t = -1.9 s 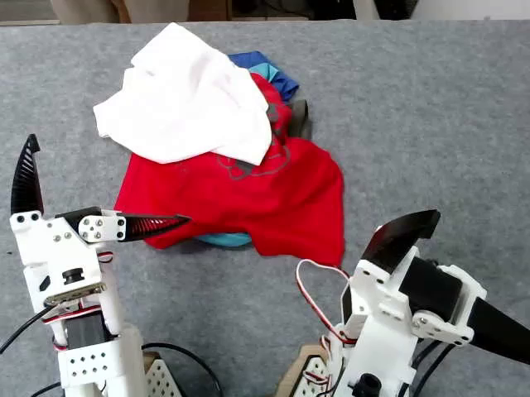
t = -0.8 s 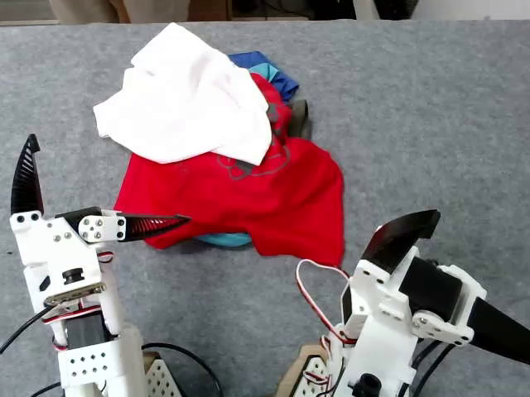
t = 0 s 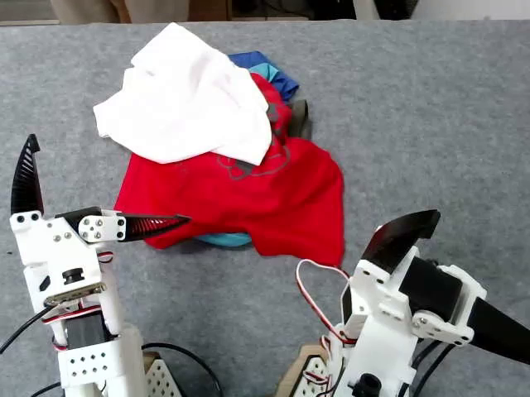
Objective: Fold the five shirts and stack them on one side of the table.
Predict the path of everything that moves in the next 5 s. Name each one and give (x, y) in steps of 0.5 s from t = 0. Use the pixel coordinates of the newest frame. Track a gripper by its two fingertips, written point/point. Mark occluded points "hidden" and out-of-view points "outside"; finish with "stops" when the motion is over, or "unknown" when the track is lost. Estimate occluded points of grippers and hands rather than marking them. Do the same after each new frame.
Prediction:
right gripper: (439, 213)/(528, 357) (439, 213)/(528, 357) (439, 213)/(528, 357) (439, 213)/(528, 357) (439, 213)/(528, 357) (399, 165)/(521, 279) (362, 180)/(489, 218) (353, 226)/(465, 217) (351, 247)/(457, 227) (348, 265)/(450, 237) (349, 267)/(402, 250)

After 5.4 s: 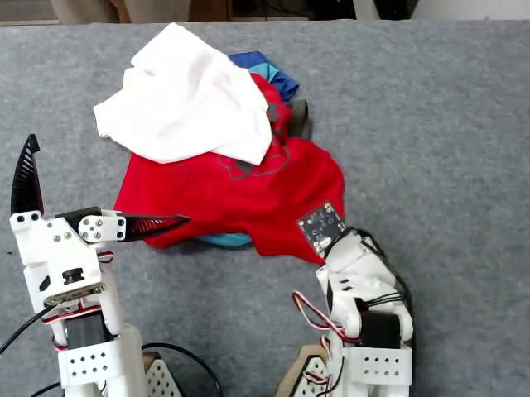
left gripper: (33, 135)/(190, 218) (33, 135)/(190, 218) (33, 135)/(190, 218) (33, 135)/(190, 218) (40, 135)/(190, 220) (72, 168)/(197, 239) (91, 203)/(201, 254) (90, 217)/(187, 239) (88, 217)/(133, 198) (75, 217)/(83, 200) (68, 225)/(73, 222)
right gripper: (349, 269)/(364, 261) (353, 232)/(359, 218) (360, 249)/(367, 243) (365, 257)/(371, 254) (370, 253)/(378, 249) (379, 236)/(387, 233) (381, 219)/(389, 218) (379, 212)/(388, 210) (379, 208)/(388, 207) (373, 200)/(381, 197) (369, 208)/(377, 205)

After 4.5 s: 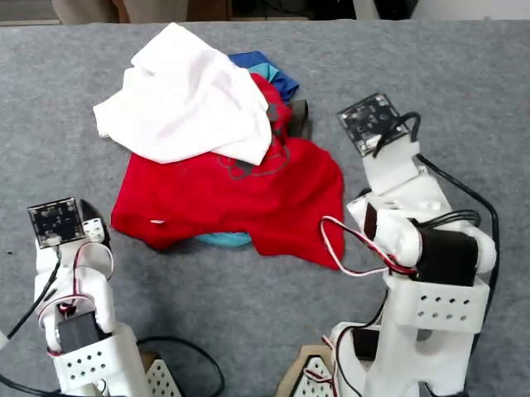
white shirt: (186, 101) (186, 101) (186, 101) (186, 101) (186, 101) (186, 101) (187, 101) (199, 104) (255, 113) (312, 123) (341, 132)
left gripper: (75, 217)/(83, 200) (68, 225)/(73, 222) (71, 242)/(79, 238) (82, 234)/(99, 234) (97, 210)/(129, 217) (112, 195)/(156, 207) (122, 214)/(162, 225) (123, 204)/(150, 212) (138, 181)/(171, 189) (153, 158)/(193, 165) (168, 143)/(213, 144)
right gripper: (373, 200)/(381, 197) (369, 208)/(377, 205) (355, 205)/(363, 200) (322, 184)/(334, 177) (277, 152)/(294, 140) (236, 125)/(259, 109) (221, 123)/(244, 105) (245, 119)/(252, 114) (337, 118)/(344, 116) (429, 117)/(435, 117) (465, 121)/(472, 122)

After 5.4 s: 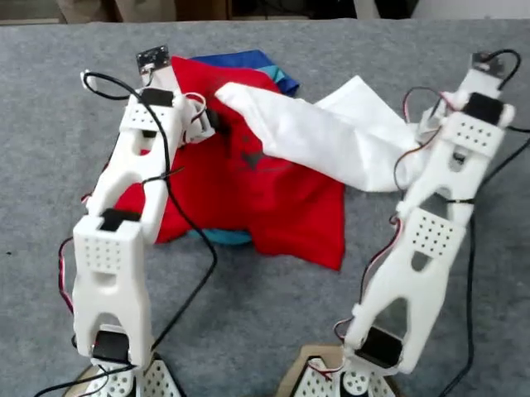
white shirt: (331, 136) (331, 136) (331, 136) (331, 136) (338, 137) (345, 138) (351, 139) (350, 139) (344, 140) (339, 141) (334, 141)
red shirt: (233, 170) (231, 168) (151, 170) (104, 179) (101, 179) (99, 179) (97, 180) (93, 189) (66, 203) (40, 216) (44, 218)
turquoise shirt: (214, 155) (210, 152) (134, 154) (89, 164) (88, 164) (87, 164) (86, 164) (83, 168) (78, 191) (73, 214) (74, 214)
royal blue shirt: (237, 98) (237, 98) (237, 98) (237, 98) (237, 98) (237, 98) (230, 97) (197, 93) (118, 102) (46, 112) (51, 112)
olive green shirt: hidden hidden (234, 159) (232, 159) (232, 159) (232, 159) (228, 158) (211, 153) (143, 151) (79, 149) (81, 150)
left gripper: (181, 139)/(227, 131) (189, 132)/(197, 131) (63, 147)/(70, 144) (30, 165)/(36, 162) (90, 151)/(106, 145) (149, 137)/(175, 128) (186, 126)/(216, 116) (132, 130)/(144, 127) outside outside outside
right gripper: (429, 132)/(436, 132) (426, 134)/(432, 134) (426, 134)/(432, 134) (417, 137)/(424, 137) (437, 144)/(444, 145) (458, 151)/(464, 153) (474, 157)/(480, 159) (474, 157)/(480, 159) (462, 151)/(469, 153) (444, 145)/(451, 146) (413, 140)/(420, 141)

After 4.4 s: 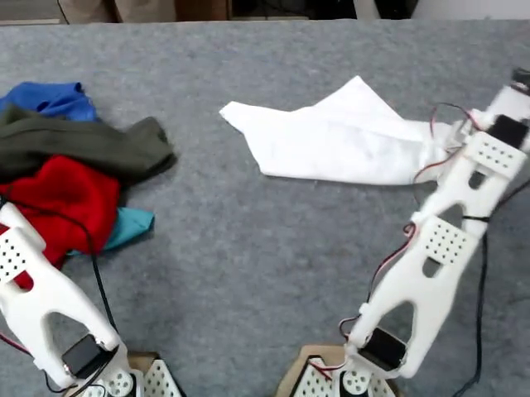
white shirt: (340, 141) (335, 141) (331, 141) (331, 141) (327, 140) (316, 141) (321, 162) (325, 180) stops
red shirt: (40, 215) (43, 218) (41, 220) (26, 220) (29, 223) stops
turquoise shirt: (73, 213) (74, 214) (72, 215) (59, 215) (58, 217) (58, 217) (58, 217) hidden (58, 217) stops
royal blue shirt: (46, 112) (50, 112) (49, 112) (27, 111) (20, 111) hidden (20, 111) stops
olive green shirt: (79, 149) (81, 150) (74, 150) (40, 148) stops
left gripper: outside outside (67, 154)/(109, 150) (16, 155)/(26, 153) (12, 142)/(36, 137) (31, 153)/(97, 138) (59, 205)/(118, 195) (76, 222)/(139, 214) (62, 247)/(119, 240) (53, 266)/(104, 256) (51, 269)/(101, 257)
right gripper: (450, 146)/(457, 147) (419, 141)/(426, 142) (394, 137)/(401, 137) (390, 136)/(397, 136) (365, 127)/(372, 127) (333, 122)/(340, 120) (349, 184)/(358, 179) (344, 203)/(363, 190) (285, 187)/(317, 167) (262, 179)/(295, 161) (260, 181)/(285, 168)

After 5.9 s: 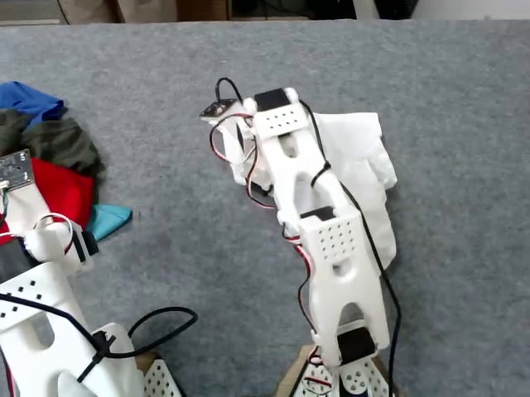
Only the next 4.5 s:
white shirt: (325, 180) (313, 192) (291, 203) stops
left gripper: (48, 261)/(98, 248) (46, 258)/(94, 243) (21, 232)/(66, 207) (79, 204)/(138, 192) (127, 196)/(175, 187) (157, 195)/(193, 184) (165, 195)/(196, 184) stops
right gripper: (263, 192)/(272, 187) (225, 241)/(232, 237) (219, 248)/(225, 237) (297, 190)/(327, 163) (329, 142)/(367, 123) (341, 117)/(380, 105) (341, 120)/(378, 109) (343, 122)/(376, 112) (345, 126)/(365, 120) (346, 127)/(356, 124)

